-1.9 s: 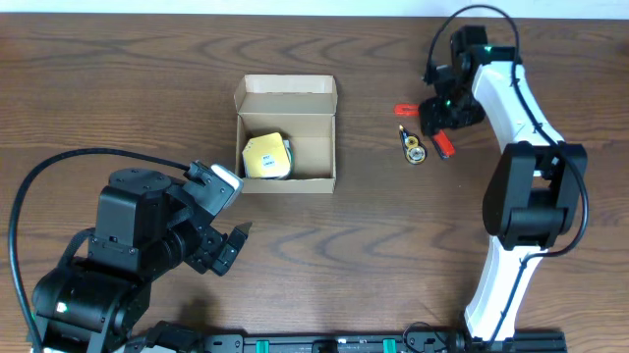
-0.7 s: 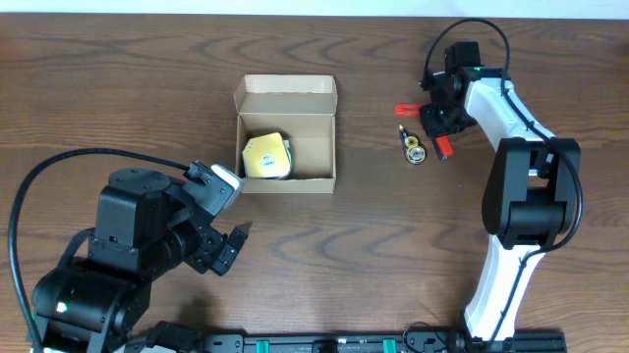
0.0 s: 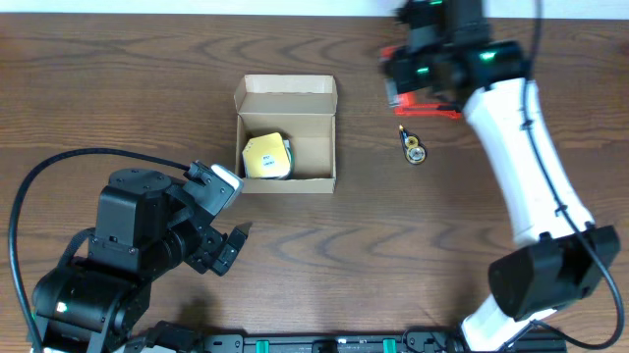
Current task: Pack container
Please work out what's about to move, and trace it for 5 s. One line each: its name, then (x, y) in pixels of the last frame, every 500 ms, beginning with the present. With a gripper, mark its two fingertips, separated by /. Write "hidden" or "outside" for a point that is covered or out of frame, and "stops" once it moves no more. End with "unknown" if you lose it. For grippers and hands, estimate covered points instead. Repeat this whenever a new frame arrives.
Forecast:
small red stapler: (396, 77) (350, 115) (315, 146) (319, 151) stops
robot's right gripper: (373, 68)/(380, 67) (298, 124)/(305, 123) (310, 133)/(317, 133) (315, 140)/(322, 141) (309, 141)/(330, 142) (300, 92)/(329, 91) (415, 55)/(453, 40) (438, 88)/(472, 67) (426, 105)/(453, 81) (426, 108)/(448, 83) (423, 109)/(443, 85)

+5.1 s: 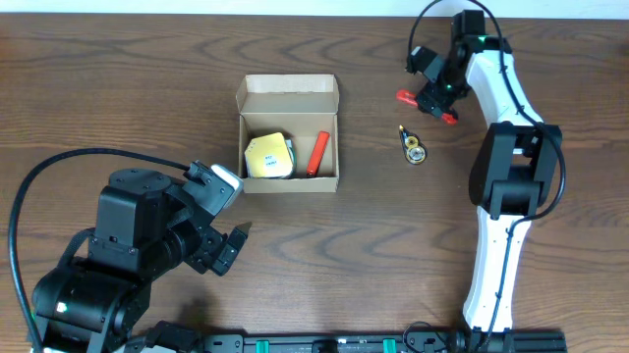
red utility knife: (427, 106) (427, 106) (426, 106) (425, 106) (401, 107) (343, 113) (284, 119) (284, 132) (284, 139) stops
robot's right gripper: (421, 107)/(441, 83) (419, 108)/(439, 84) (419, 109)/(431, 95) (420, 101)/(426, 96) (407, 92)/(412, 89) (309, 78)/(312, 72) (277, 123)/(278, 116) (277, 133)/(280, 103) (309, 109)/(328, 76) (406, 114)/(442, 99) (398, 147)/(432, 134)

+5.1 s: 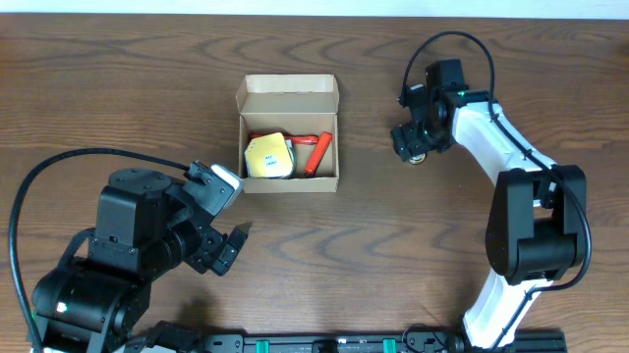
correction tape dispenser: (413, 146) (413, 146) (413, 146) (403, 142) (357, 118) (322, 124) (317, 152) (329, 157) stops
robot's left gripper: (201, 188)/(247, 225) (201, 188)/(247, 225) (201, 188)/(247, 225) (201, 188)/(247, 225) (201, 188)/(247, 225) (201, 188)/(247, 225) (201, 188)/(247, 225) (200, 178)/(247, 215) (175, 116)/(223, 133) (211, 104)/(211, 104) (238, 87)/(239, 87)
robot's right gripper: (397, 148)/(431, 135) (395, 142)/(427, 130) (395, 149)/(422, 139) (398, 148)/(411, 146) (355, 93)/(369, 90) (294, 127)/(308, 123) (291, 138)/(324, 131) (352, 89)/(352, 89) (369, 103)/(369, 103) (356, 105)/(356, 105) (345, 112)/(345, 112)

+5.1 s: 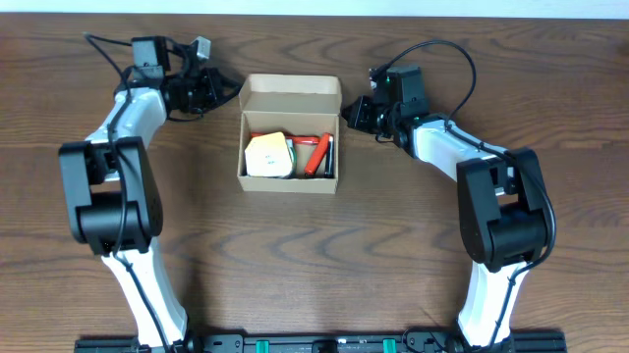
cardboard box with lid: (290, 133) (290, 129) (286, 123) (286, 135) (287, 148) (287, 154) stops
robot's left gripper: (242, 87)/(242, 87) (245, 96)/(245, 95) (246, 89)/(246, 89) (246, 71)/(246, 70) (239, 79)/(240, 79) (237, 119)/(238, 119) (255, 157)/(256, 157) (256, 166)/(256, 166) (227, 178)/(228, 178) (231, 242)/(238, 245) (215, 227)/(256, 238)
robot's right gripper: (344, 112)/(344, 112) (338, 102)/(338, 102) (332, 85)/(332, 85) (324, 81)/(324, 81) (323, 96)/(323, 96) (330, 118)/(330, 118) (328, 153)/(328, 153) (330, 161)/(330, 161) (362, 138)/(362, 138) (379, 214)/(393, 207) (363, 224)/(403, 208)

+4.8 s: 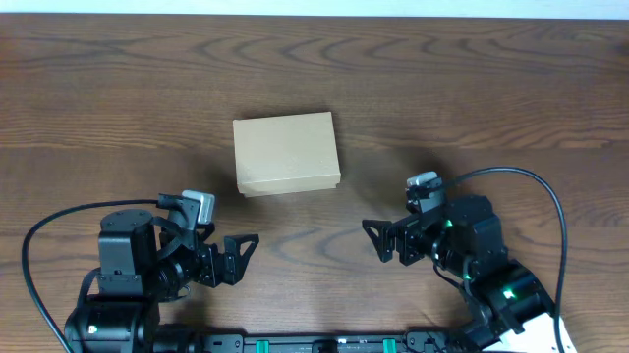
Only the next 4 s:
robot's left gripper: (215, 226)/(256, 238) (208, 218)/(251, 230) (172, 203)/(221, 211) stops
robot's right gripper: (364, 223)/(405, 206) (362, 225)/(402, 211) (360, 228)/(400, 215) (361, 228)/(401, 216) (361, 228)/(401, 216) (369, 235)/(410, 215) (376, 244)/(415, 220) stops

